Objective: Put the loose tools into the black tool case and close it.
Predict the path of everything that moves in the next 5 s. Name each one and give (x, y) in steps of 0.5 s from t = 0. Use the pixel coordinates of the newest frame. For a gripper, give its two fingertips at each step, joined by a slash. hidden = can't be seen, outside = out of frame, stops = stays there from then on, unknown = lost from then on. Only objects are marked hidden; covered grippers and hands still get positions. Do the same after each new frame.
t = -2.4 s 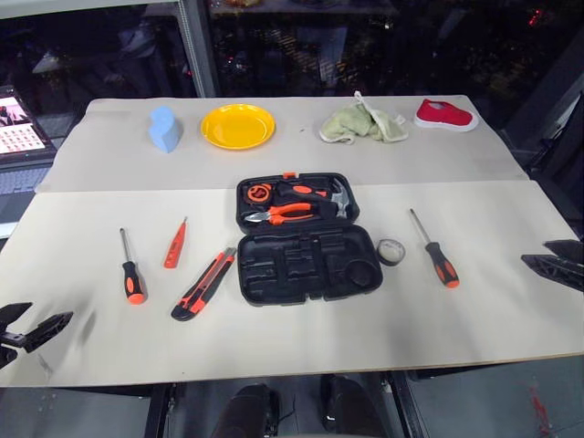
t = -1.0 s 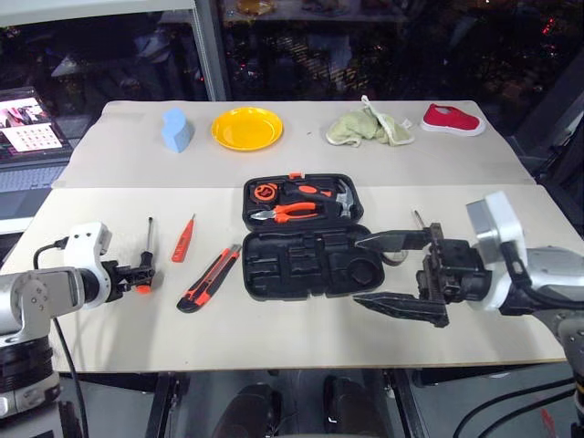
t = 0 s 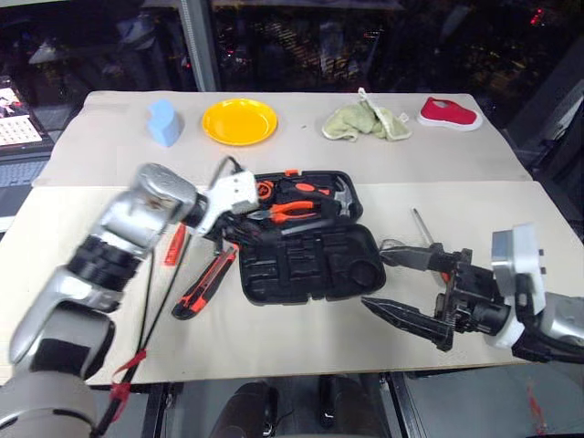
black and orange flathead screwdriver: (276, 234) (286, 241) (291, 238) (294, 237) (297, 237) (301, 238) (297, 239) (289, 240) stops
black and orange Phillips screwdriver: (438, 252) (439, 252) (441, 253) (443, 254) (443, 254) (445, 256) (443, 254) (436, 251) (436, 251) (415, 245) (367, 232)
orange and black utility knife: (204, 283) (208, 279) (211, 278) (213, 277) (214, 277) (217, 276) (214, 278) (207, 282) (206, 284) stops
left gripper: (265, 242)/(259, 233) (274, 248)/(270, 239) (276, 251)/(276, 233) (287, 242)/(287, 229) (296, 233)/(295, 227) (300, 236)/(299, 229) (297, 248)/(302, 220) (291, 263)/(300, 220) (289, 262)/(296, 218) (279, 265)/(282, 220) (252, 282)/(251, 238)
right gripper: (361, 298)/(378, 253) (363, 294)/(385, 250) (361, 289)/(386, 245) (358, 289)/(383, 246) (359, 292)/(383, 250) (361, 291)/(385, 251) (473, 334)/(504, 315) (506, 315)/(543, 307) (449, 276)/(483, 270) (418, 262)/(436, 257) (382, 248)/(393, 235)

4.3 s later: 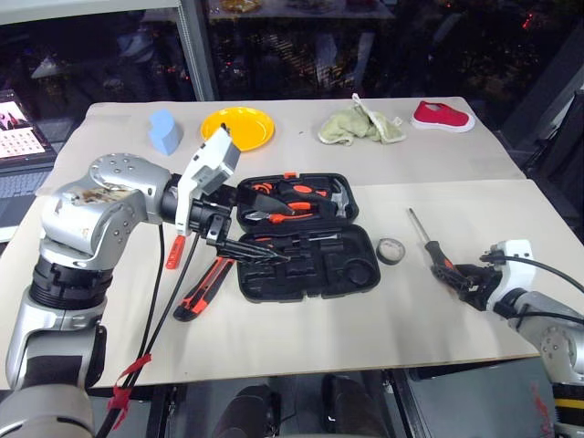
black and orange Phillips screwdriver: (434, 251) (386, 237) (338, 224) (323, 238) (317, 245) stops
left gripper: (290, 258)/(295, 213) (263, 275)/(264, 230) (235, 292)/(233, 248) (224, 305)/(218, 259) (224, 301)/(215, 256) (225, 294)/(217, 250) (225, 287)/(218, 244) (229, 280)/(219, 239) (233, 270)/(220, 231) (156, 287)/(127, 264) (134, 276)/(96, 262)
right gripper: (432, 267)/(454, 266) (397, 253)/(411, 244) (361, 239)/(368, 223) (342, 246)/(345, 229) (330, 248)/(331, 233) (319, 245)/(320, 235) (308, 243)/(309, 237) (314, 225)/(315, 220) (322, 204)/(324, 199) (338, 247)/(340, 217) (335, 270)/(339, 224)

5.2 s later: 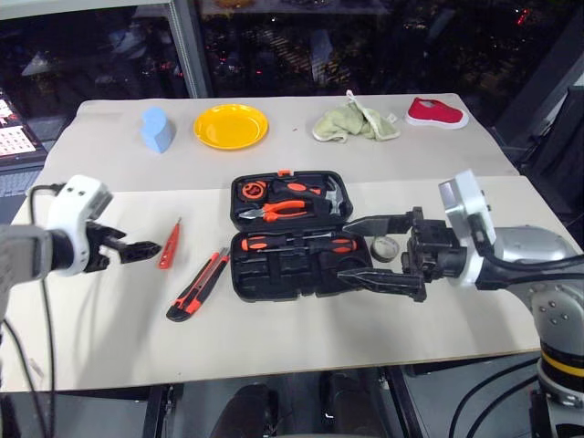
black and orange flathead screwdriver: (282, 240) (282, 240) (287, 239) (291, 239) (290, 238) (289, 238) (289, 238) (289, 239) (292, 238) stops
black and orange Phillips screwdriver: (312, 247) (312, 247) (317, 247) (320, 247) (320, 247) (319, 246) (319, 246) (318, 246) (321, 247) stops
orange voltage tester pen: (171, 245) (171, 245) (174, 242) (184, 240) (253, 252) (282, 257) (280, 257) (279, 257) (282, 257) stops
orange and black utility knife: (198, 285) (198, 284) (204, 281) (208, 279) (207, 280) (207, 280) (207, 281) (206, 281) (209, 280) stops
roll of black tape: (384, 248) (384, 248) (389, 250) (392, 252) (392, 250) (391, 249) (391, 249) (391, 249) (394, 251) stops
black tool case: (298, 236) (298, 236) (304, 236) (307, 236) (306, 235) (306, 235) (305, 235) (305, 235) (309, 235) stops
left gripper: (162, 247)/(127, 235) (180, 247)/(164, 235) (183, 239)/(170, 232) (192, 240)/(182, 233) (255, 255)/(250, 247) (281, 262)/(278, 253) (280, 267)/(278, 249) (290, 237)/(287, 218) (285, 244)/(283, 238) (285, 253)/(283, 249) (285, 254)/(283, 250)
right gripper: (337, 275)/(342, 227) (333, 281)/(346, 235) (333, 280)/(350, 235) (339, 289)/(359, 246) (347, 309)/(368, 267) (351, 313)/(375, 272) (349, 311)/(374, 270) (350, 310)/(374, 270) (357, 300)/(381, 262) (358, 294)/(382, 256) (358, 290)/(381, 254)

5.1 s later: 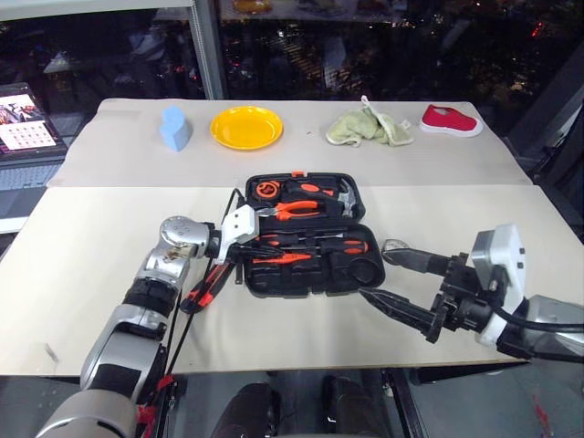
black and orange flathead screwdriver: (295, 238) (283, 240) (292, 238) (283, 239) (280, 238) (280, 238) (287, 239) stops
black and orange Phillips screwdriver: (324, 247) (313, 247) (321, 247) (313, 246) (310, 246) (310, 246) (318, 248) stops
orange voltage tester pen: (285, 258) (273, 259) (282, 258) (273, 259) (271, 259) (271, 259) (278, 261) stops
orange and black utility knife: (212, 278) (199, 285) (209, 280) (199, 284) (186, 271) (186, 253) (279, 255) (293, 277) stops
roll of black tape: (396, 252) (383, 249) (393, 252) (384, 249) (380, 247) (380, 247) (390, 250) stops
black tool case: (311, 235) (298, 236) (308, 235) (298, 235) (296, 235) (297, 236) (304, 237) stops
left gripper: (285, 254)/(283, 250) (168, 277)/(154, 248) (196, 268)/(174, 242) (210, 310)/(185, 291) (193, 287)/(172, 275) (189, 266)/(174, 253) (269, 272)/(262, 246) (278, 287)/(274, 269) (274, 297)/(280, 258) (285, 272)/(287, 255) (282, 276)/(279, 269)
right gripper: (359, 289)/(381, 254) (339, 287)/(350, 244) (328, 301)/(333, 256) (319, 302)/(333, 258) (326, 292)/(343, 250) (335, 289)/(353, 247) (342, 295)/(362, 256) (341, 308)/(367, 271) (342, 306)/(368, 269) (344, 300)/(369, 264) (346, 299)/(370, 262)

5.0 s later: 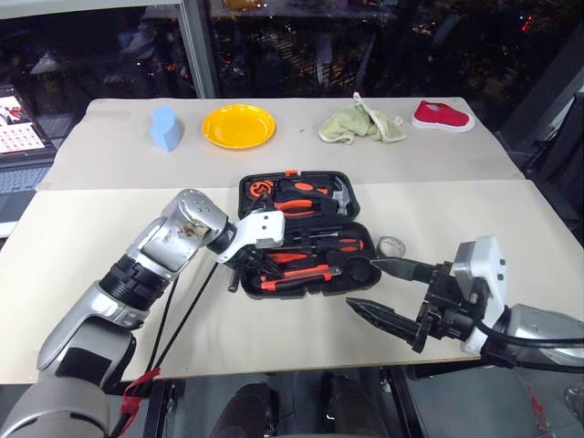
roll of black tape: (391, 249) (392, 251) (396, 254) (397, 254) (403, 255) (383, 247) (394, 249) (393, 251) (386, 255) (373, 261) (360, 268)
black tool case: (305, 235) (308, 236) (313, 237) (313, 237) (317, 239) (298, 236) stops
left gripper: (282, 276)/(279, 269) (283, 277)/(280, 272) (290, 279)/(287, 274) (291, 276)/(289, 270) (265, 264)/(271, 233) (273, 278)/(278, 234) (276, 273)/(275, 227) (278, 270)/(274, 223) (265, 266)/(261, 227) (242, 256)/(237, 231) (219, 246)/(213, 235)
right gripper: (346, 299)/(370, 262) (346, 297)/(370, 260) (347, 302)/(370, 266) (350, 300)/(376, 265) (477, 307)/(518, 296) (478, 287)/(510, 261) (404, 274)/(418, 244) (388, 263)/(394, 251) (392, 255)/(397, 249) (395, 246)/(399, 241) (397, 236)/(401, 232)

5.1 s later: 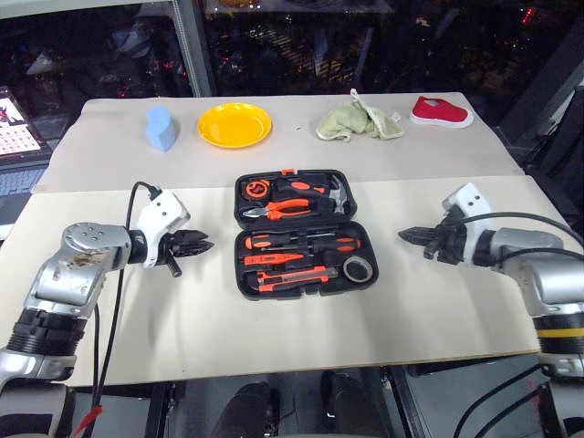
black and orange flathead screwdriver: (286, 239) (287, 239) (284, 245) (287, 249) (285, 264) (285, 283) (282, 283) (280, 283) (284, 276) (308, 240) (319, 245)
black and orange Phillips screwdriver: (316, 246) (317, 247) (315, 255) (317, 258) (318, 274) (318, 294) (314, 295) (313, 294) (317, 288) (339, 252) (349, 257)
orange voltage tester pen: (276, 259) (277, 259) (273, 268) (275, 271) (274, 287) (272, 308) (268, 308) (266, 308) (271, 299) (296, 261) (305, 260)
orange and black utility knife: (292, 279) (293, 280) (289, 290) (290, 293) (289, 311) (289, 334) (285, 336) (283, 335) (285, 326) (310, 284) (316, 284)
roll of black tape: (358, 269) (360, 270) (358, 281) (359, 286) (362, 303) (364, 327) (360, 327) (359, 327) (360, 323) (380, 284) (385, 292)
black tool case: (302, 235) (303, 235) (301, 243) (302, 246) (303, 262) (304, 282) (300, 282) (298, 281) (302, 270) (327, 224) (342, 229)
left gripper: (214, 245)/(208, 235) (235, 251)/(234, 245) (231, 271)/(230, 265) (234, 263)/(232, 256) (230, 276)/(229, 269) (230, 284)/(228, 277) (234, 246)/(233, 241) (237, 246)/(235, 240) (239, 239)/(237, 233) (262, 202)/(259, 195) (276, 205)/(274, 198)
right gripper: (398, 235)/(401, 231) (370, 239)/(371, 235) (376, 269)/(378, 264) (373, 253)/(376, 248) (373, 265)/(376, 260) (374, 277)/(379, 269) (361, 242)/(376, 232) (351, 245)/(355, 241) (358, 238)/(361, 233) (385, 203)/(389, 198) (403, 220)/(407, 214)

